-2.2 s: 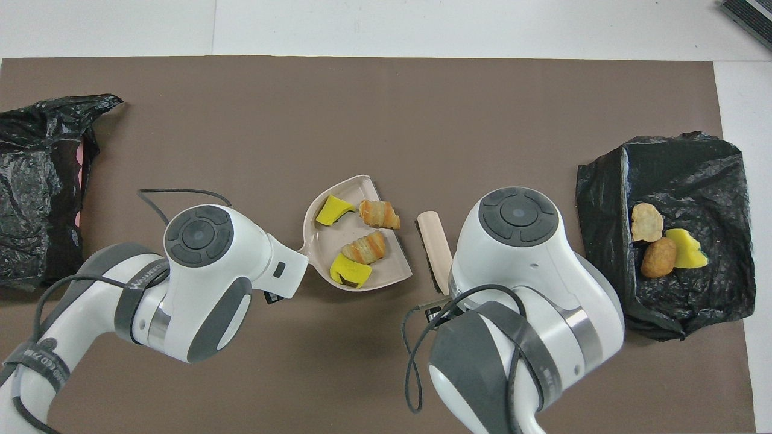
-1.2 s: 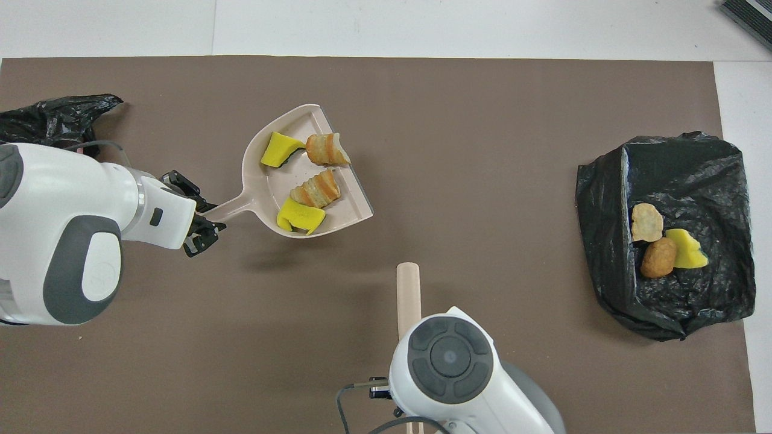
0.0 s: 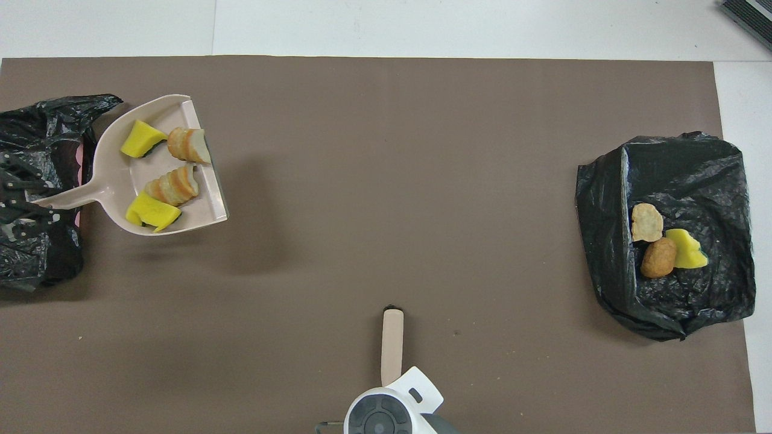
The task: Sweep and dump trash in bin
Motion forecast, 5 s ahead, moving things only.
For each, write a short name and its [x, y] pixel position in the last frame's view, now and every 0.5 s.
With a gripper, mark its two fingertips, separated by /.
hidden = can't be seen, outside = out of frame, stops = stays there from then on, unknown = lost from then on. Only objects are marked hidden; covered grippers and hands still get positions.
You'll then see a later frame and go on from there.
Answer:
beige dustpan: [150, 169] [111, 171] [13, 166] [3, 178] hidden hidden hidden hidden [2, 194] [10, 165] [50, 157]
short striped bread piece: [188, 145] [152, 148] [48, 144] [3, 151] [34, 147] [37, 140] [37, 140] [37, 140] [37, 140] [37, 140] hidden
long striped bread piece: [172, 186] [135, 188] [31, 182] [2, 184] hidden [11, 209] [11, 205] [11, 205] [11, 205] [11, 205] hidden
small yellow sponge piece: [142, 139] [105, 141] [5, 134] hidden hidden hidden hidden hidden hidden hidden hidden
large yellow sponge piece: [153, 211] [115, 213] [12, 210] hidden hidden hidden hidden hidden hidden hidden hidden
left gripper: [56, 188]/[64, 212] [14, 192]/[23, 215] outside outside outside outside outside outside outside outside [5, 207]/[19, 215]
right gripper: [384, 414]/[397, 414] [384, 415]/[397, 415] [384, 415]/[397, 415] [384, 406]/[406, 406] [423, 331]/[441, 339] [468, 273]/[472, 294] [543, 222]/[544, 241] [675, 230]/[677, 251] [698, 229]/[699, 250] [690, 224]/[691, 246] [688, 214]/[689, 235]

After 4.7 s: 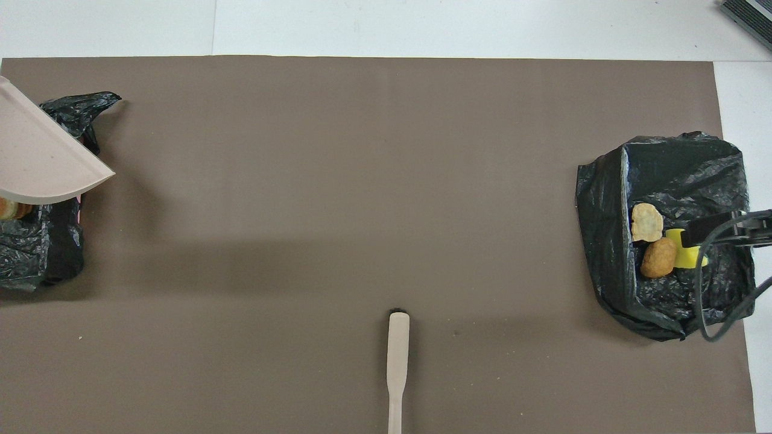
beige dustpan: [24, 151] [63, 160] [111, 158] [180, 151] [241, 158] [362, 180] [387, 178] [395, 195] stops
left gripper: outside [5, 207]/[19, 215] [67, 215]/[83, 219] [153, 210]/[169, 212] [223, 218]/[239, 220] [358, 241]/[371, 241] [382, 242]/[395, 242] [388, 253]/[401, 253] [378, 246]/[398, 248] [315, 179]/[317, 195] [218, 153]/[217, 173]
right gripper: [682, 224]/[683, 246] [691, 209]/[692, 229] stops

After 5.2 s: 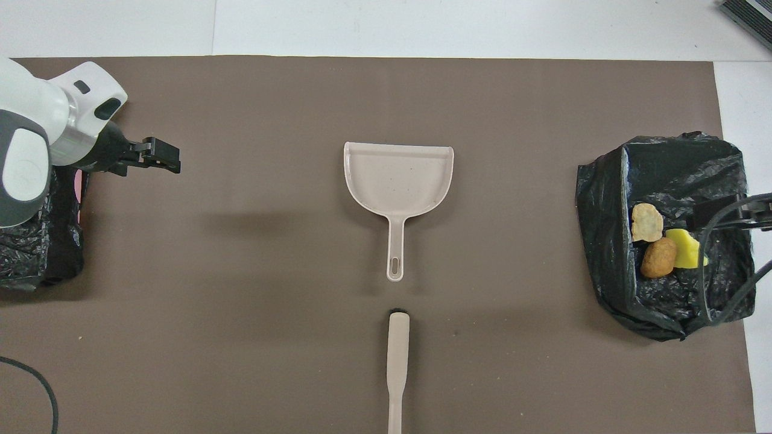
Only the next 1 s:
left gripper: [180, 151]/[180, 171] [127, 159]/[128, 181] [91, 171]/[95, 192]

